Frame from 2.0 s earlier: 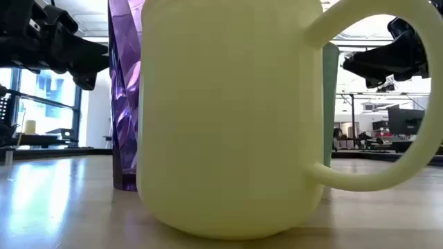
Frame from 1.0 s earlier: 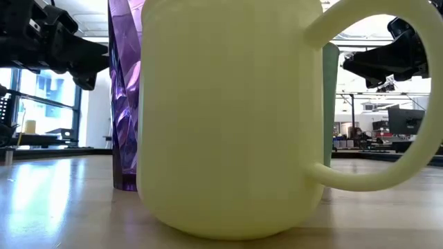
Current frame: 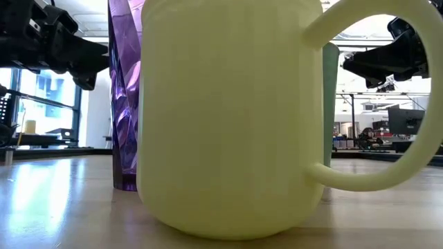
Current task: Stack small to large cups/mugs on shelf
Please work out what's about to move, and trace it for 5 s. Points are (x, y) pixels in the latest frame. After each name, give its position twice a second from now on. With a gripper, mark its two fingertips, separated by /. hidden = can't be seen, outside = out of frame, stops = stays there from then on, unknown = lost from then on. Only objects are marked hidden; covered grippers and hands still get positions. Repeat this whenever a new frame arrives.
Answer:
left gripper: (110, 49)/(113, 61) (110, 49)/(113, 61) (110, 49)/(113, 61) (110, 49)/(113, 61) (110, 49)/(113, 61) (110, 48)/(113, 60) (108, 41)/(112, 58) (106, 41)/(111, 59) (93, 37)/(102, 62) (86, 29)/(97, 60) (84, 28)/(97, 60)
right gripper: (345, 60)/(343, 66) (345, 60)/(343, 66) (345, 60)/(343, 66) (344, 60)/(343, 66) (344, 60)/(343, 65) (345, 59)/(343, 65) (350, 54)/(343, 66) (354, 34)/(344, 46) (364, 11)/(355, 21) outside outside

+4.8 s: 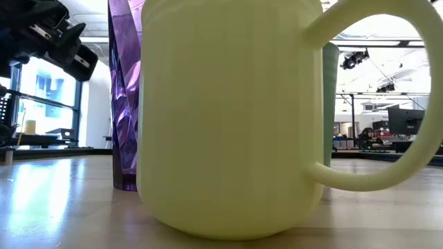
left gripper: (84, 24)/(97, 57) (84, 33)/(96, 64) (85, 33)/(97, 62) (85, 33)/(97, 60) (85, 34)/(98, 59) (87, 40)/(99, 63) (92, 55)/(101, 72) (98, 68)/(103, 79) (100, 73)/(104, 82) stops

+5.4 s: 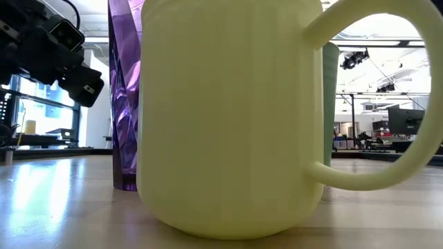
purple faceted tumbler: (150, 86) (154, 86) (157, 86) (148, 84) (150, 84) (155, 56) (161, 27) (180, 8) (188, 0) hidden hidden

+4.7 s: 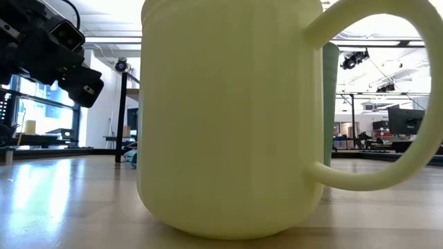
left gripper: (102, 74)/(104, 83) (104, 75)/(105, 84) (105, 76)/(105, 85) (107, 78)/(105, 86) (109, 79)/(105, 87) stops

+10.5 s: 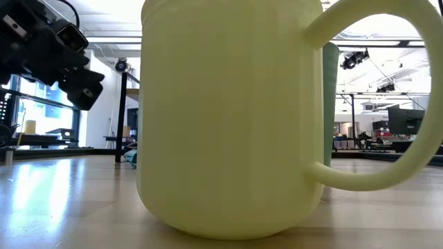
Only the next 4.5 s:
left gripper: (105, 76)/(103, 87) (99, 44)/(102, 55) (94, 13)/(101, 23) outside outside outside outside outside outside outside

